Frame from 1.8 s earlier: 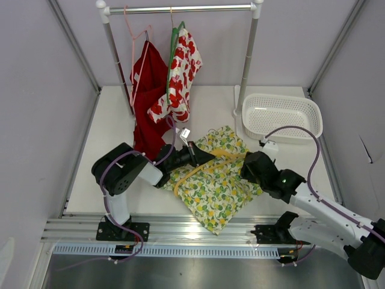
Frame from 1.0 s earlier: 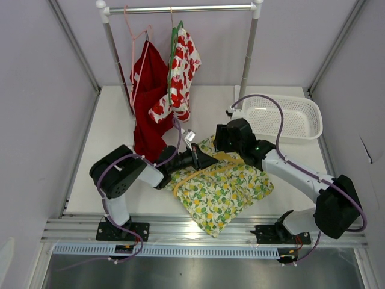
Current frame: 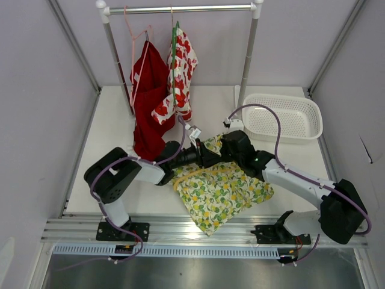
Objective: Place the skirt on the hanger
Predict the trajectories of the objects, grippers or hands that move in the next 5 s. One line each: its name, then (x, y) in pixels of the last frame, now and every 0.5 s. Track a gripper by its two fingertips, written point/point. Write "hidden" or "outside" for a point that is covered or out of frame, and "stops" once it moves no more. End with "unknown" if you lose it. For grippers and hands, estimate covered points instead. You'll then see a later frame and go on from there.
yellow hanger: (217, 166) (221, 171) (221, 170) (221, 170) (222, 171) (222, 171) (219, 176) (217, 182) (215, 171) (215, 165) (215, 164)
robot's left gripper: (221, 156)/(223, 158) (206, 154)/(214, 157) (169, 182)/(184, 178) (159, 195)/(174, 185) (162, 193)/(172, 181) (167, 179)/(167, 179) (168, 165)/(168, 165) (172, 159)/(182, 155) (160, 163)/(174, 159) (164, 199)/(178, 197) (173, 213)/(185, 210)
robot's right gripper: (222, 150)/(222, 150) (225, 156)/(225, 156) (226, 155)/(226, 155) (227, 156)/(227, 156) (227, 156)/(227, 156) (227, 157)/(227, 157) (219, 164)/(219, 164) (218, 167)/(218, 167) (219, 156)/(219, 156) (215, 151)/(215, 151) (214, 150)/(214, 150)

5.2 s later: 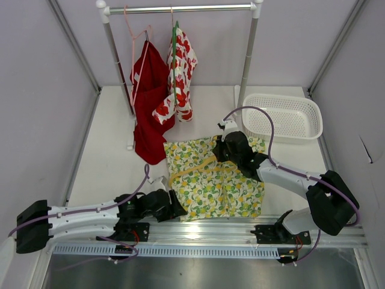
lemon-print skirt: (216, 178) (216, 178) (214, 178) (214, 180) (211, 182) (212, 183) (214, 181) (216, 178) (215, 162) (215, 120) (214, 101)
yellow hanger: (215, 164) (215, 164) (214, 163) (214, 164) (211, 167) (211, 163) (212, 157) (216, 149) (212, 137) (210, 96) (208, 74)
robot's left gripper: (175, 216)/(186, 212) (183, 213)/(186, 212) (174, 210)/(174, 210) (164, 211)/(168, 210) (170, 192)/(180, 193) (192, 159)/(204, 168) (206, 150)/(215, 163) (214, 157)/(214, 157) (210, 142)/(210, 142) (209, 104)/(209, 104) (218, 72)/(218, 72)
robot's right gripper: (214, 150)/(214, 150) (215, 149)/(215, 149) (215, 147)/(215, 147) (216, 148)/(216, 148) (210, 154)/(210, 154) (213, 154)/(213, 154) (217, 140)/(217, 140) (223, 131)/(223, 131) (218, 121)/(235, 114) (247, 108)/(273, 108) (265, 102)/(293, 105)

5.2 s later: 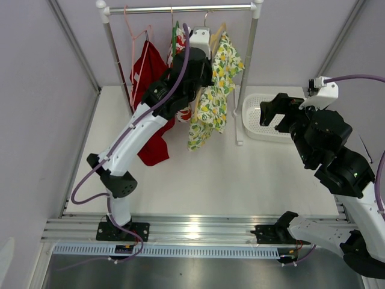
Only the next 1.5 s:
lemon-print skirt: (214, 92) (208, 76) (211, 69) (212, 71)
yellow hanger: (208, 63) (205, 56) (207, 51) (208, 53)
robot's left gripper: (209, 68)/(209, 68) (206, 48)/(206, 48) (209, 53)/(209, 53) (201, 52)/(216, 52)

